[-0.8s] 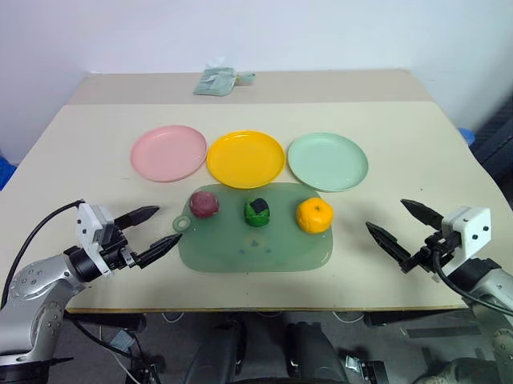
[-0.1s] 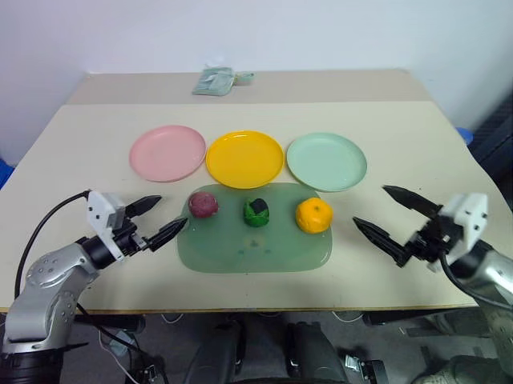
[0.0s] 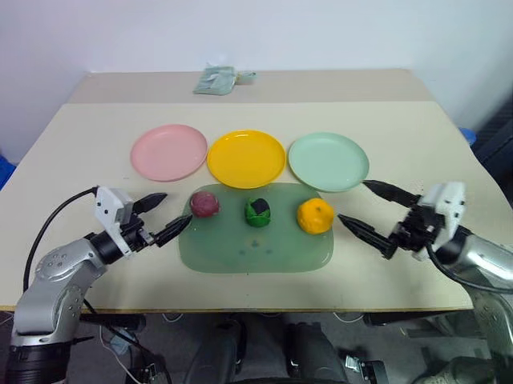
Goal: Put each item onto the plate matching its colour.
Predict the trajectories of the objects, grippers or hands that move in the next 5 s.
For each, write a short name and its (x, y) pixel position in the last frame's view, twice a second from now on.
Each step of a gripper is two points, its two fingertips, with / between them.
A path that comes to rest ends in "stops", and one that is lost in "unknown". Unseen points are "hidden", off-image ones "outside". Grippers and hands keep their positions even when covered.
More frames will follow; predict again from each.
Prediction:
purple round fruit: (204, 204) (205, 202) (202, 189) (188, 168) (188, 154) (188, 154) (188, 154) (188, 154) (188, 154) (182, 156) (181, 156)
green vegetable with black patch: (256, 212) (256, 212) (256, 212) (256, 212) (256, 212) (256, 212) (256, 212) (255, 212) (254, 184) (286, 148) (310, 147)
left gripper: (168, 194)/(193, 214) (184, 191)/(209, 209) (192, 183)/(214, 196) (180, 163)/(200, 167) (166, 150)/(194, 142) (171, 178)/(192, 187) (175, 206)/(191, 231) (178, 225)/(190, 260) (179, 222)/(192, 257) (184, 213)/(200, 247) (186, 213)/(203, 246)
right gripper: (362, 182)/(337, 214) (331, 179)/(316, 216) (318, 175)/(306, 214) (316, 172)/(304, 210) (316, 168)/(301, 206) (293, 176)/(280, 213) (270, 185)/(259, 220) (253, 194)/(245, 224) (250, 173)/(243, 194) (282, 140)/(273, 154) (310, 141)/(295, 159)

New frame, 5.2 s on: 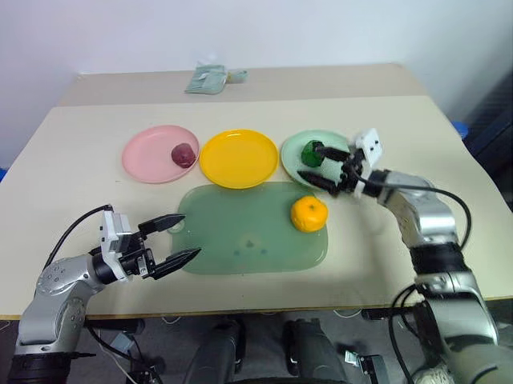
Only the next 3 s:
orange: (309, 214) (309, 214) (307, 218) (305, 221) (252, 154) (236, 162) (236, 162)
left gripper: (186, 215)/(202, 249) (192, 213)/(205, 246) (192, 220)/(205, 254) (191, 220)/(204, 254) (181, 210)/(202, 236) (168, 198)/(196, 217) (172, 200)/(197, 223)
right gripper: (314, 149)/(297, 171) (306, 191)/(291, 214) (299, 192)/(281, 215) (297, 198)/(283, 218) (250, 134)/(232, 151) (239, 144)/(215, 156) (324, 164)/(300, 190)

